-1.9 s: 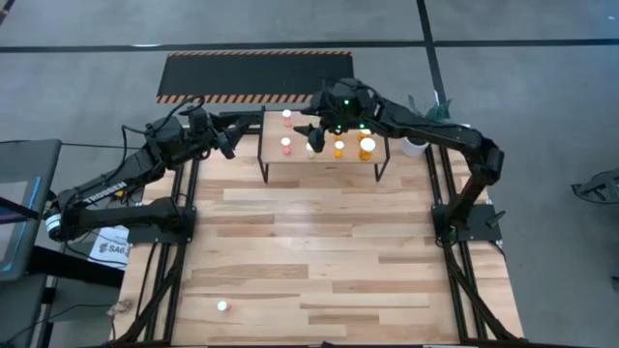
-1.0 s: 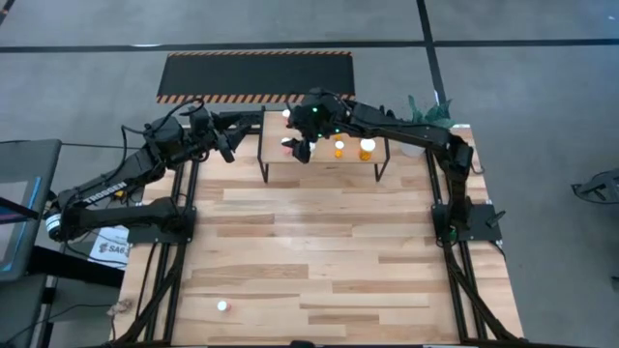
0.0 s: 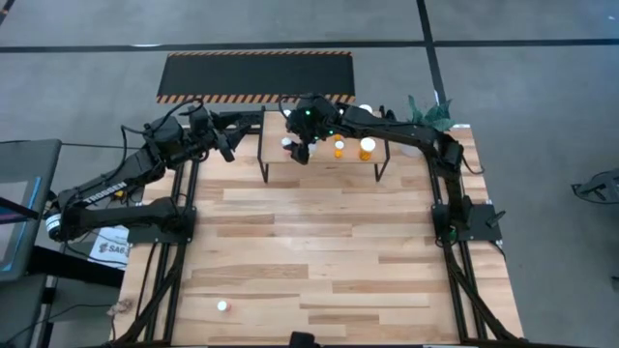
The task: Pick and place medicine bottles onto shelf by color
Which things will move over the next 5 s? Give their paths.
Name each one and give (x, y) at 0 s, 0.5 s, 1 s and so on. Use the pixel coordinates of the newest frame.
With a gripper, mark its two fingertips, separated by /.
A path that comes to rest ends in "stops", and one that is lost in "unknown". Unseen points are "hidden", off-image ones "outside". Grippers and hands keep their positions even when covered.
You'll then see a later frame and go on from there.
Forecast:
pink medicine bottle with white cap: (286, 146) (286, 146) (286, 146) (286, 146) (286, 144) (286, 142) (285, 139) (287, 127) (287, 129) stops
robot's right gripper: (283, 148)/(288, 132) (283, 151)/(287, 135) (283, 153)/(288, 137) (282, 151)/(287, 134) (283, 148)/(286, 136) (284, 146)/(286, 138) (283, 140)/(285, 132) (284, 128)/(287, 120) (283, 127)/(285, 119) (284, 131)/(287, 124) (285, 132)/(288, 125)

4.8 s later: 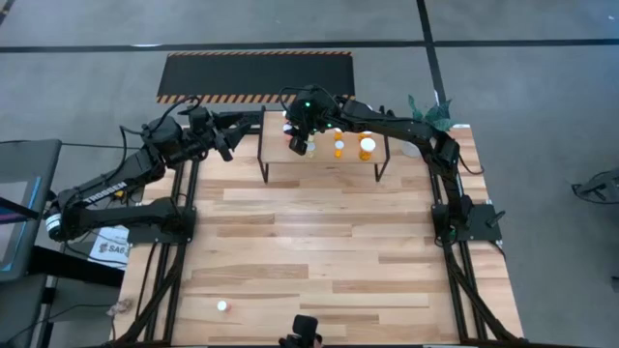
robot's left gripper: (243, 113)/(250, 123) (243, 114)/(250, 123) (243, 114)/(250, 123) (250, 132)/(252, 147) (235, 245)/(227, 258) (229, 287)/(221, 306) (231, 303)/(220, 320) (232, 297)/(219, 312) (230, 304)/(220, 314) stops
robot's right gripper: (285, 132)/(288, 125) (284, 131)/(287, 124) (283, 133)/(288, 121) (291, 123)/(295, 109) (336, 146)/(340, 132) (363, 182)/(365, 165) (379, 186)/(382, 171) (374, 188)/(378, 173) (374, 178)/(378, 163) (373, 170)/(378, 156) (373, 169)/(378, 155)

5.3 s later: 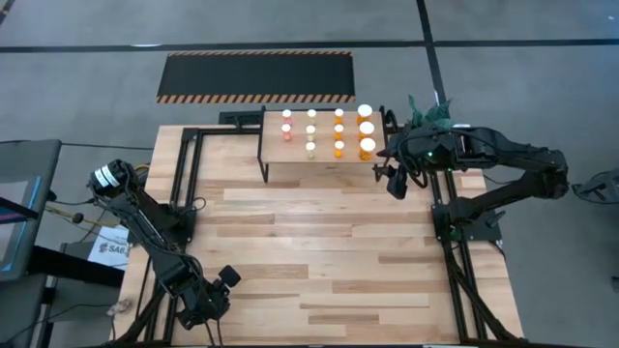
pink medicine bottle with white cap: hidden hidden hidden (286, 162) (285, 148) stops
robot's left gripper: (226, 305)/(221, 311) (246, 290)/(241, 297) (285, 207)/(286, 215) (282, 147)/(286, 152) (281, 144)/(284, 149) (284, 144)/(287, 149) (284, 143)/(287, 149) (285, 137)/(291, 148) (286, 120)/(291, 134) (260, 142)/(261, 158) (233, 167)/(231, 180)
robot's right gripper: (372, 169)/(377, 155) (374, 172)/(378, 158) (375, 183)/(378, 168) (374, 185)/(377, 169) (371, 177)/(375, 162) (371, 176)/(375, 161) (371, 175)/(375, 160) (371, 176)/(374, 161) (375, 174)/(379, 159) (384, 167)/(386, 153) (370, 175)/(372, 165)

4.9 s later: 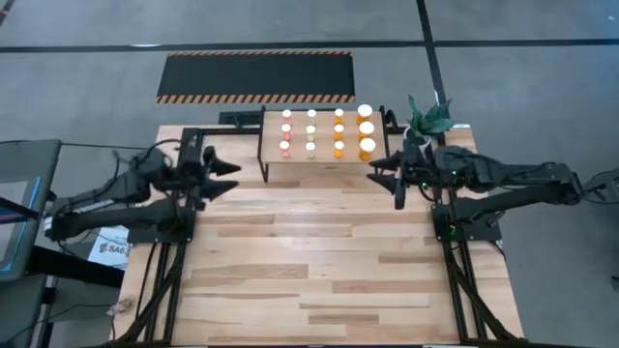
robot's left gripper: (242, 168)/(239, 182) (229, 167)/(227, 179) (236, 187)/(236, 188) (239, 190)/(239, 190) stops
robot's right gripper: (366, 174)/(369, 162) (387, 174)/(387, 173) (393, 182)/(393, 182) (387, 189)/(387, 189) (385, 193)/(385, 193) stops

